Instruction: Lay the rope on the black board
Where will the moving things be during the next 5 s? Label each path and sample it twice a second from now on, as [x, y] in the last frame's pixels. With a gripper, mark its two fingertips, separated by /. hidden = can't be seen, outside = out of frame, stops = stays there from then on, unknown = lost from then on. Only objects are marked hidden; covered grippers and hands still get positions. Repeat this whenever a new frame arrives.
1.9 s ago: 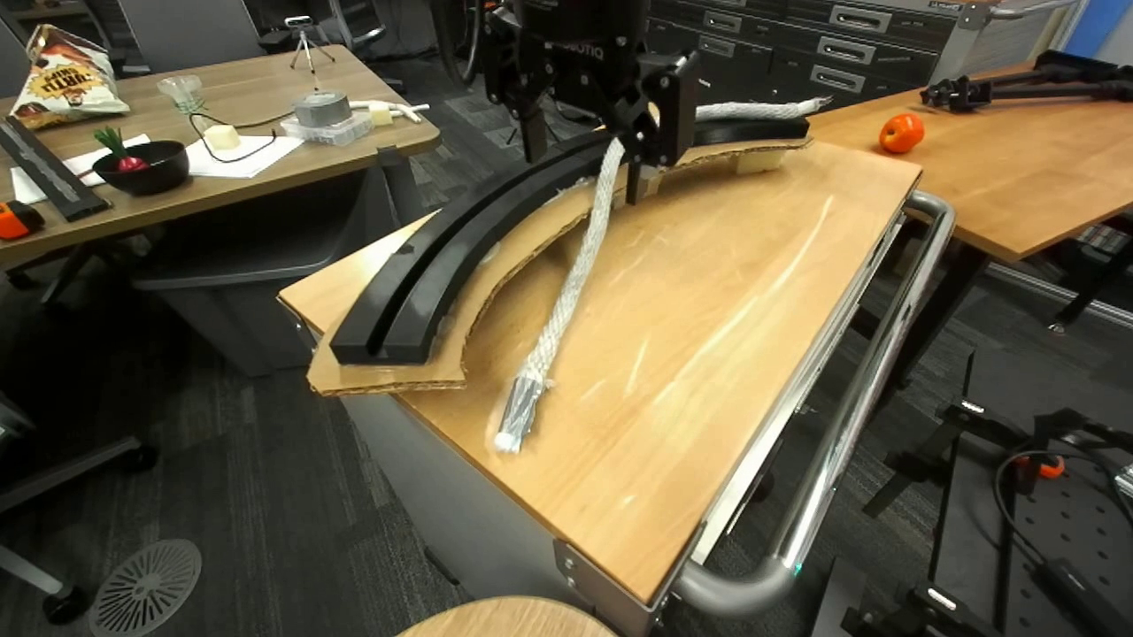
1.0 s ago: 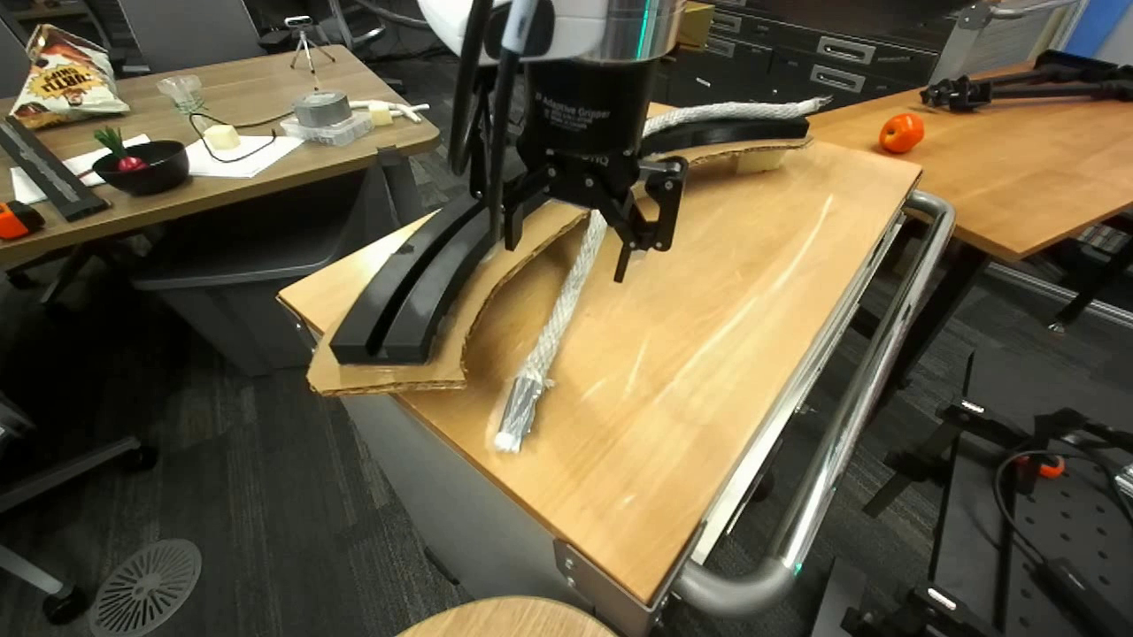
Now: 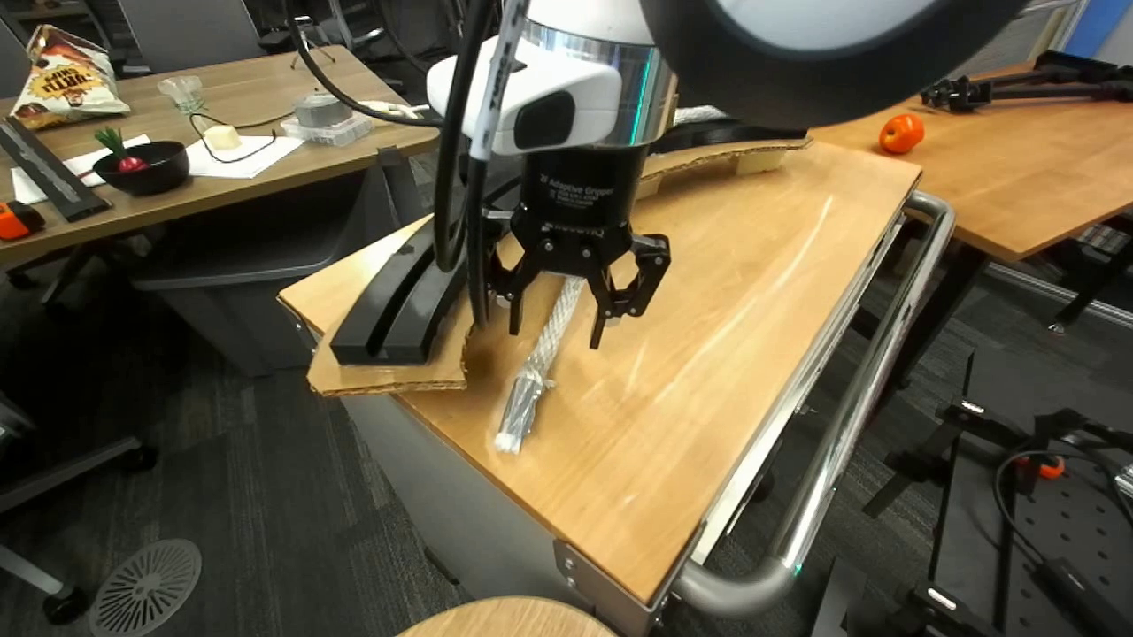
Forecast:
white braided rope: [604, 198] [604, 198] [605, 198] [611, 197] [627, 186] [621, 186] [594, 108] [548, 68] [524, 86] [511, 113] [501, 135]
gripper: [518, 331]/[590, 342] [513, 354]/[594, 370] [535, 359]/[563, 365] [540, 347]/[554, 351] [518, 257]/[531, 263] [499, 175]/[512, 184] [457, 42]/[471, 52] outside [339, 70]/[356, 77] [301, 89]/[319, 95] [282, 140]/[300, 144]

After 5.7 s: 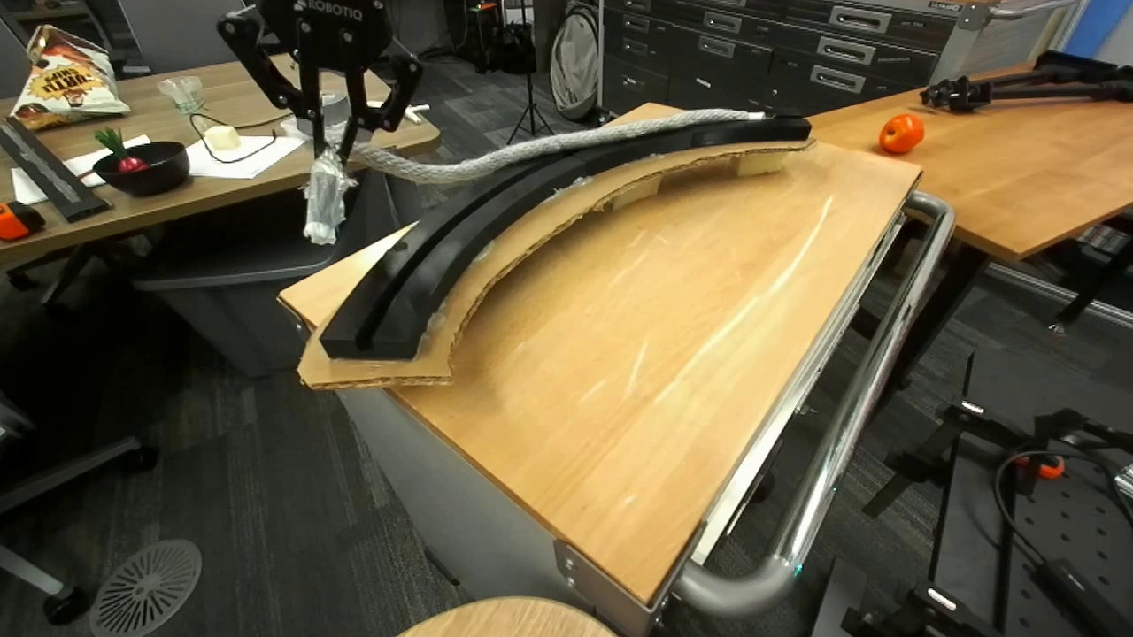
white braided rope: [489, 165] [495, 160] [504, 157] [507, 156] [527, 150] [524, 150] [522, 153] [522, 157] [522, 161] [517, 165] [511, 169]
gripper: [325, 166]/[343, 168] [356, 127]/[373, 129] [397, 102]/[415, 104] [390, 100]/[410, 100] [432, 199]/[449, 196] [429, 163]/[446, 161] [447, 140]/[464, 137] [458, 156]/[474, 153] [446, 152]/[463, 149] [462, 216]/[476, 213] [440, 224]/[452, 222]

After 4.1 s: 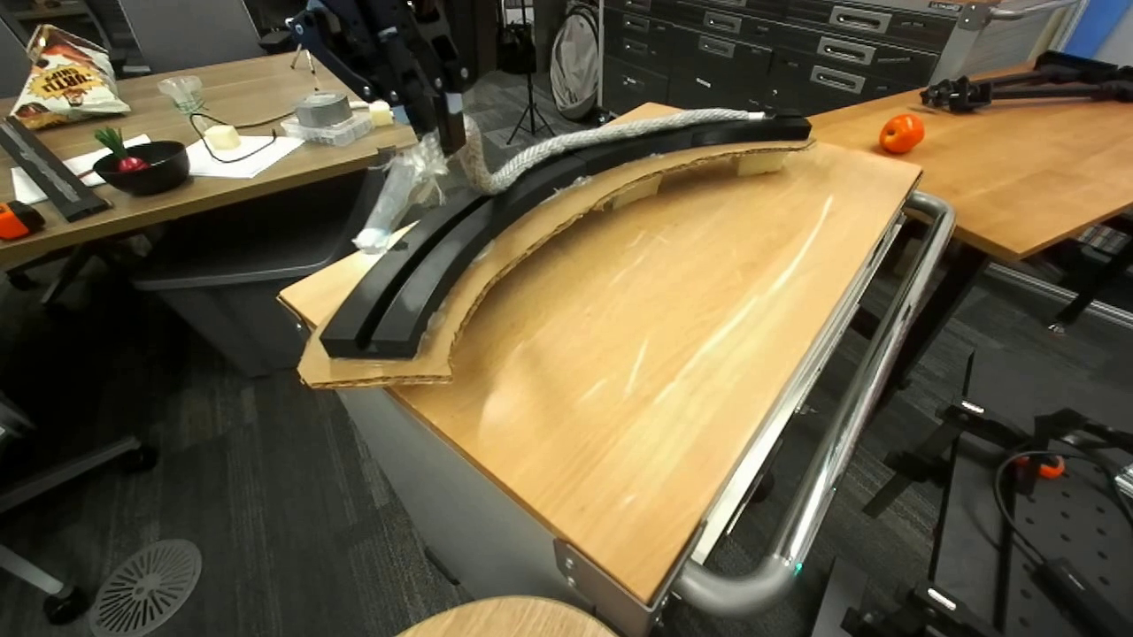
white braided rope: [522, 161] [516, 165] [510, 170] [502, 176] [493, 184] [483, 193] stops
gripper: [446, 156]/[462, 153] [462, 222]/[475, 219] [433, 222]/[446, 220] [396, 233]/[410, 231] [398, 260]/[411, 259] [372, 270]/[386, 269] [387, 284]/[401, 282] [338, 201]/[395, 200] [324, 45]/[411, 53] [325, 21]/[428, 20] outside

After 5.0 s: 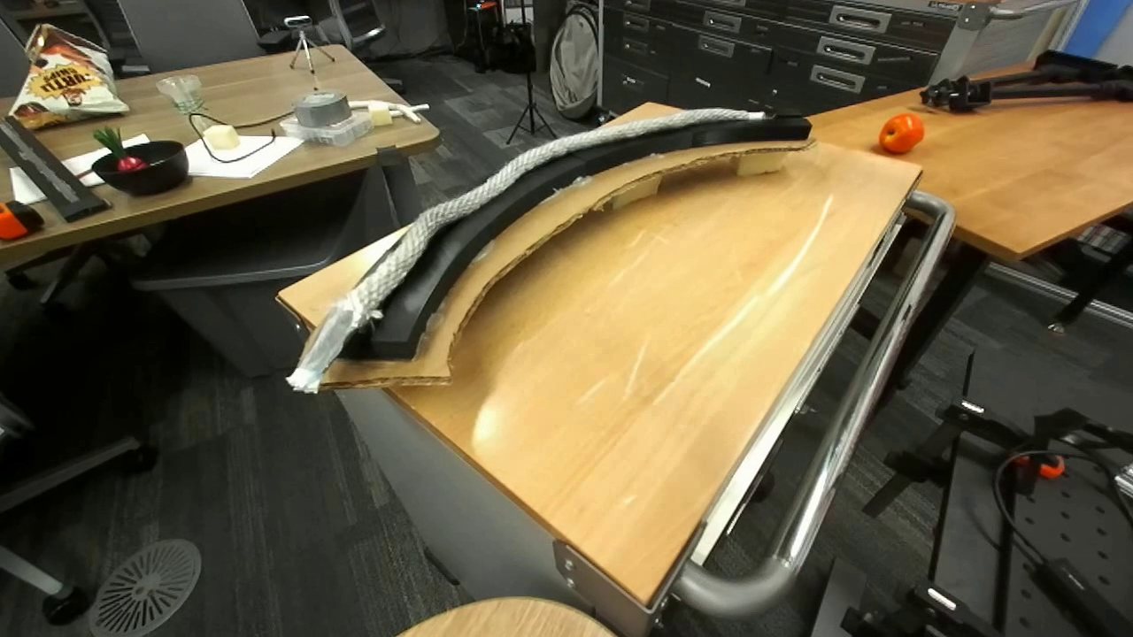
white braided rope: [485, 193] [485, 193] [485, 193] [485, 193] [485, 193] [485, 193] [485, 193] [485, 193] [485, 193] [499, 186] [513, 179]
gripper: outside outside [574, 8]/[615, 13] [632, 33]/[646, 38] [629, 76]/[643, 89] [637, 74]/[657, 91] [657, 94]/[681, 112] [668, 116]/[695, 134] [679, 113]/[705, 129] [687, 119]/[701, 127] [701, 117]/[705, 120]

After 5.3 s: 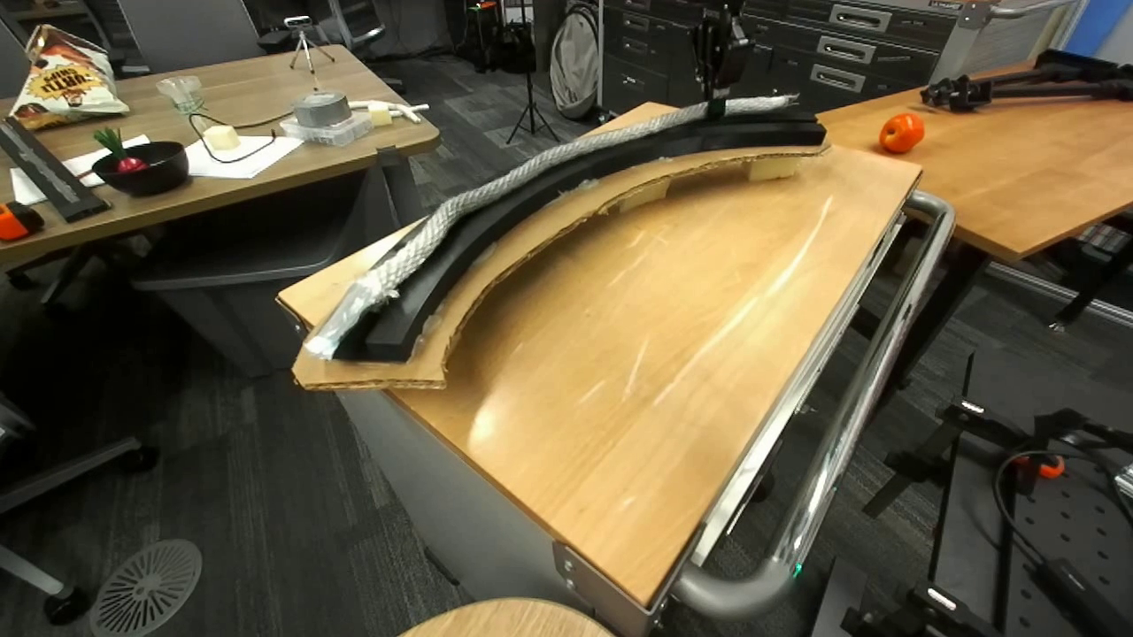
white braided rope: [521, 175] [531, 169] [537, 167] stops
gripper: [712, 117]/[716, 119] [729, 121]/[733, 123] [737, 124]/[741, 127] [751, 127]/[755, 129] [753, 126]/[763, 132] [712, 70]/[741, 91] outside/[742, 8] outside/[738, 16] outside/[724, 7] outside outside/[712, 26]

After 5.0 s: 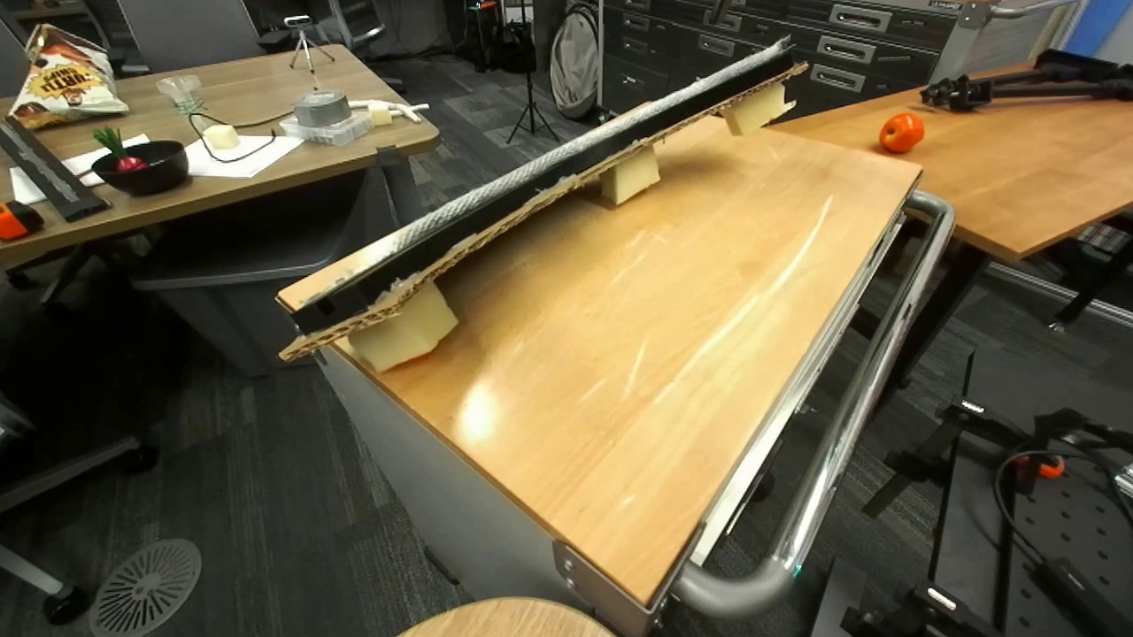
gripper: outside/[712, 26] [609, 42]/[668, 60] [570, 97]/[581, 100] [555, 120]/[556, 120] [557, 142]/[558, 142] [558, 160]/[559, 160] [564, 176]/[565, 176] [568, 189]/[569, 189] [581, 197]/[582, 197] stops

